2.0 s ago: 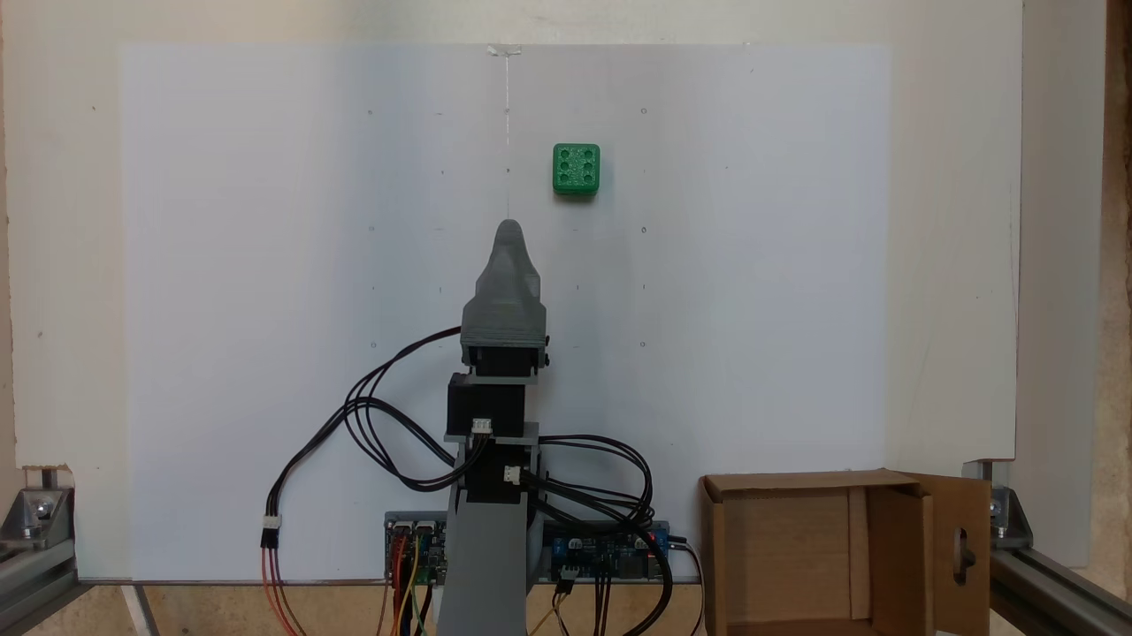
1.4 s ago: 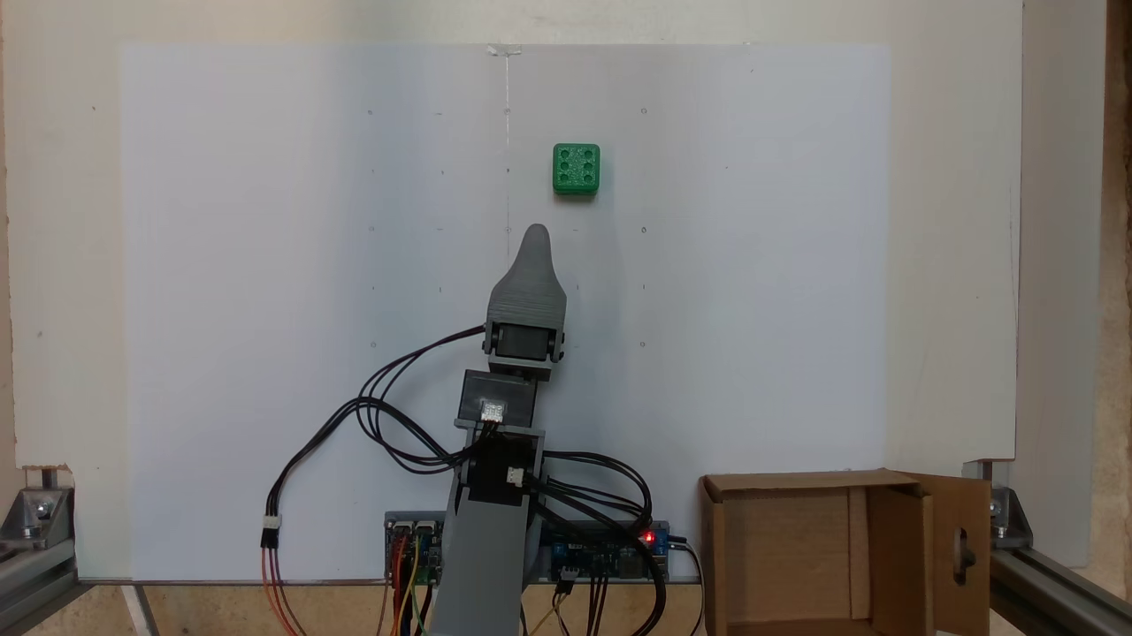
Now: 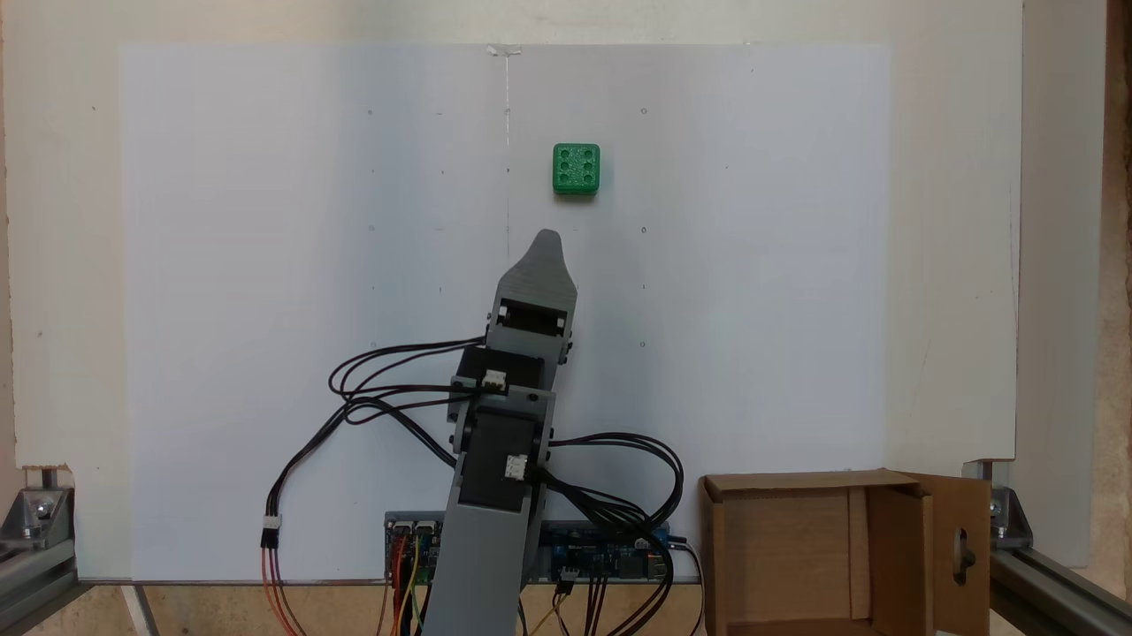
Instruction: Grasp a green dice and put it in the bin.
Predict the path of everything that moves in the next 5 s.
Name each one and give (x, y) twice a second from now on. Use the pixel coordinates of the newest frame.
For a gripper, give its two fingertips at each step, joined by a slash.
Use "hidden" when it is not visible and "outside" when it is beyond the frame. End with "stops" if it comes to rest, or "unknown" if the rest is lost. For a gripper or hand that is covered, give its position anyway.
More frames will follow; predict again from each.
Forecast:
gripper: (544, 221)/(529, 283) (595, 209)/(563, 282) (586, 178)/(570, 259) (610, 133)/(594, 215) (610, 126)/(599, 207) (602, 124)/(594, 205) (591, 118)/(586, 195) (600, 112)/(586, 187) (583, 102)/(572, 177) (581, 103)/(571, 176) (581, 111)/(571, 180)

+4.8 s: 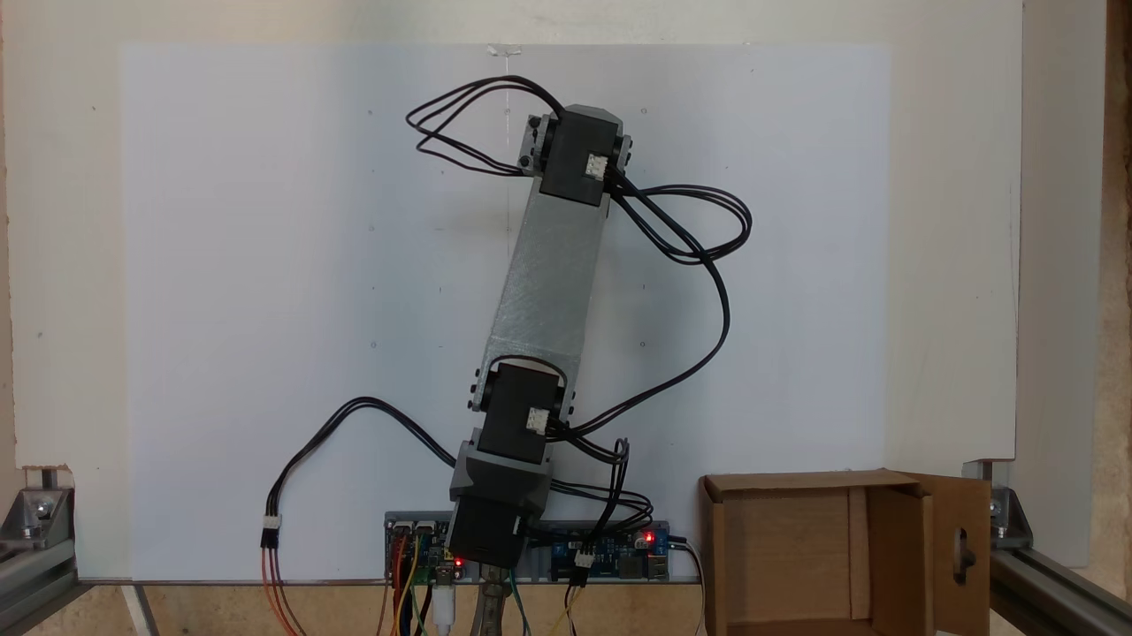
green dice: hidden hidden hidden hidden hidden hidden hidden (812, 481) (831, 528) (842, 567) (838, 579)
gripper: (580, 109)/(570, 180) (583, 112)/(573, 180) (584, 116)/(574, 177) (582, 127)/(574, 178) (580, 143)/(574, 176) (594, 138)/(585, 173) (625, 160)/(611, 199) (840, 375)/(799, 392) (916, 545)/(874, 548) (899, 586)/(858, 585) (937, 593)/(857, 591)

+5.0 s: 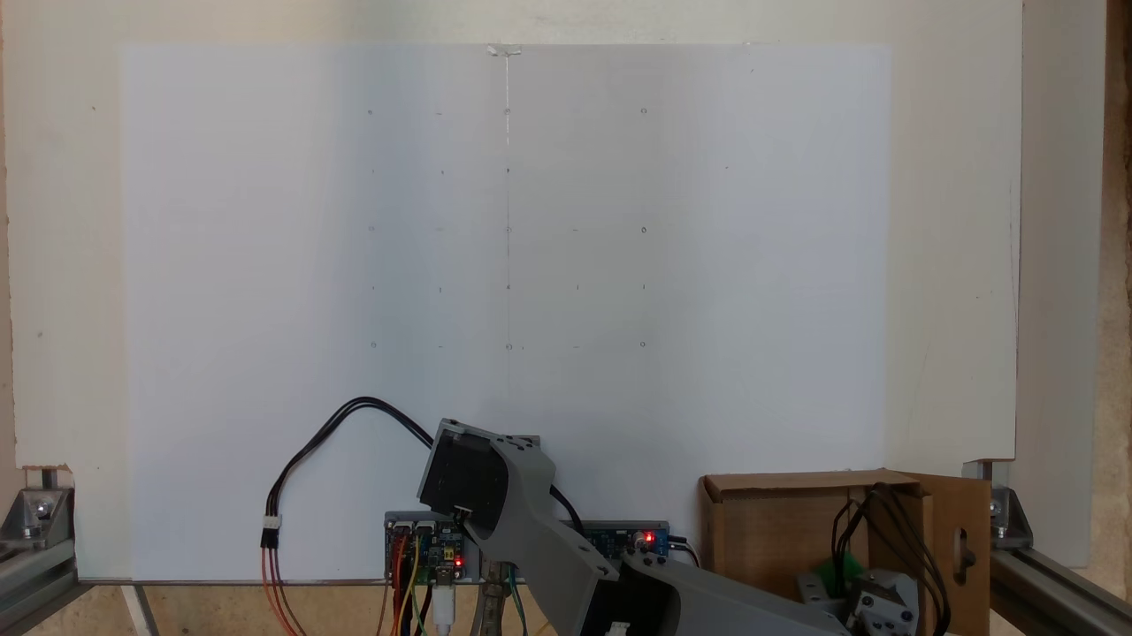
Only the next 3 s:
gripper: (937, 593)/(857, 591) (1040, 460)/(936, 466) (667, 43)/(641, 126) (508, 120)/(515, 182) (505, 179)/(513, 219) (500, 210)/(510, 222) (500, 246)/(512, 237)

